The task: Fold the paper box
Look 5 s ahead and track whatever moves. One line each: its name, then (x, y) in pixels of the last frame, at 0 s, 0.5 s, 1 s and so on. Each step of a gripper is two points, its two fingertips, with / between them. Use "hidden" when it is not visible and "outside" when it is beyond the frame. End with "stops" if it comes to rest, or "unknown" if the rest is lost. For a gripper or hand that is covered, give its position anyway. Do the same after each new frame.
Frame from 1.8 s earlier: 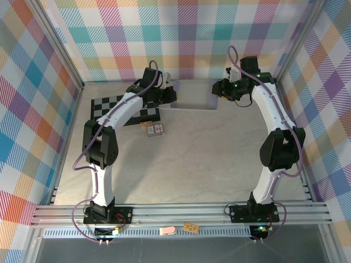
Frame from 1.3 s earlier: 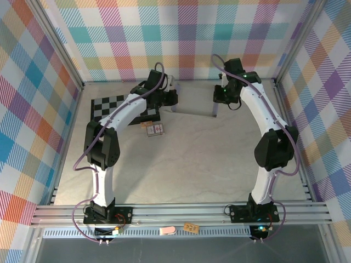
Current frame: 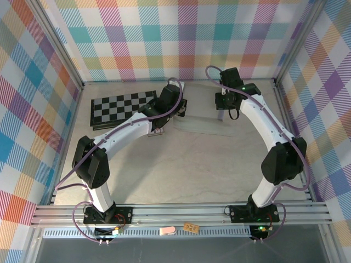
lavender paper box: (201, 108) (203, 108) (205, 108) (205, 109) (206, 109) (206, 108) (206, 107) (207, 107) (207, 106) stops
robot's right gripper: (221, 103)/(223, 103) (223, 103)/(224, 103) (228, 102)/(228, 102) (226, 103)/(226, 103) (222, 107)/(227, 107) (222, 105)/(229, 106) (223, 105)/(229, 106) (226, 105)/(227, 105) (229, 103)/(230, 103) (229, 105)/(230, 105) (226, 104)/(230, 104)

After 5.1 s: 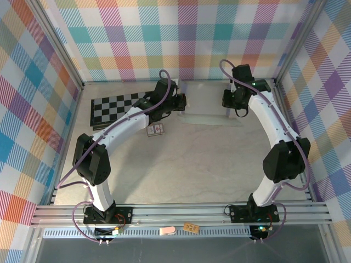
lavender paper box: (207, 103) (209, 101) (210, 103) (210, 103) (210, 107) (210, 108) (211, 108) (212, 108) (211, 110) (211, 112) (208, 115)
robot's left gripper: (183, 100)/(184, 100) (185, 98)/(186, 98) (186, 100)/(186, 100) (186, 98)/(186, 98) (186, 99)/(186, 99) (187, 100)/(187, 100) (188, 101)/(188, 101) (187, 101)/(188, 101) (187, 100)/(188, 100) (189, 105)/(190, 105) (190, 107)/(190, 107)
robot's right gripper: (226, 103)/(230, 104) (230, 101)/(231, 101) (231, 101)/(232, 101) (231, 98)/(239, 98) (230, 96)/(238, 96) (231, 99)/(236, 100) (235, 101)/(235, 101) (230, 100)/(239, 100) (233, 102)/(234, 102) (234, 106)/(234, 106) (233, 107)/(233, 107)

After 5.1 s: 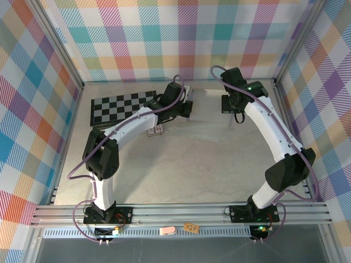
lavender paper box: (207, 115) (205, 118) (204, 119) (207, 118) (205, 118) (203, 118) stops
robot's left gripper: (190, 107)/(190, 107) (186, 108)/(186, 109) (188, 114)/(192, 115) (190, 111)/(193, 111) (189, 111)/(189, 111) (184, 109)/(185, 109) (183, 108)/(188, 108) (186, 107)/(191, 107) (184, 110)/(189, 111) (186, 113)/(188, 113) (184, 112)/(185, 112)

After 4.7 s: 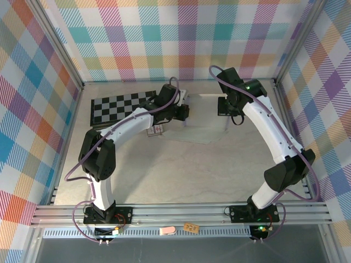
robot's left gripper: (187, 112)/(188, 113) (183, 112)/(183, 112) (183, 112)/(183, 112) (177, 112)/(186, 114) (181, 111)/(188, 112) (181, 120)/(188, 122) (181, 114)/(188, 116) (183, 114)/(189, 116) (184, 115)/(185, 115) (182, 116)/(183, 116) (178, 115)/(187, 117)

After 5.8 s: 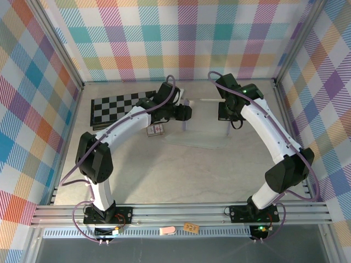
lavender paper box: (204, 124) (204, 124) (203, 124) (204, 124) (208, 125) (213, 127) (212, 130) (209, 132) stops
robot's left gripper: (181, 113)/(189, 114) (187, 115)/(188, 115) (185, 115)/(186, 115) (180, 113)/(188, 116) (181, 99)/(193, 100) (172, 98)/(184, 98) (173, 102)/(185, 103) (176, 109)/(188, 109) (164, 109)/(171, 107) (181, 129)/(184, 128) (193, 134)/(195, 132)
robot's right gripper: (230, 116)/(230, 116) (230, 116)/(230, 116) (230, 117)/(231, 117) (231, 117)/(231, 117) (231, 121)/(231, 121) (237, 144)/(237, 145) (222, 150)/(222, 153) (221, 127)/(224, 139) (230, 123)/(239, 130) (225, 129)/(233, 135) (221, 132)/(228, 137)

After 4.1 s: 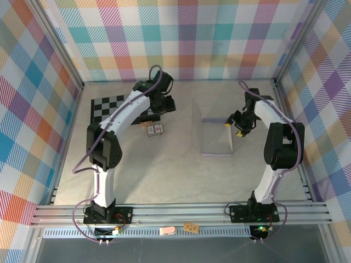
lavender paper box: (210, 132) (210, 132) (209, 132) (205, 131) (202, 130) (201, 127) (200, 126) (200, 126) (202, 129) (203, 129) (201, 126)
robot's left gripper: (167, 112)/(172, 110) (185, 130)/(188, 129) (193, 133)/(195, 132) (190, 131)/(193, 129) (192, 126)/(194, 124) (194, 125)/(197, 123) (187, 118)/(194, 113) (191, 119)/(196, 115) (198, 124)/(203, 120) stops
robot's right gripper: (228, 127)/(236, 133) (225, 129)/(232, 135) (219, 132)/(227, 137) (214, 137)/(220, 141) (209, 142)/(213, 145) (206, 143)/(211, 149) (211, 133)/(219, 142) (223, 134)/(231, 142) (222, 134)/(227, 138) stops

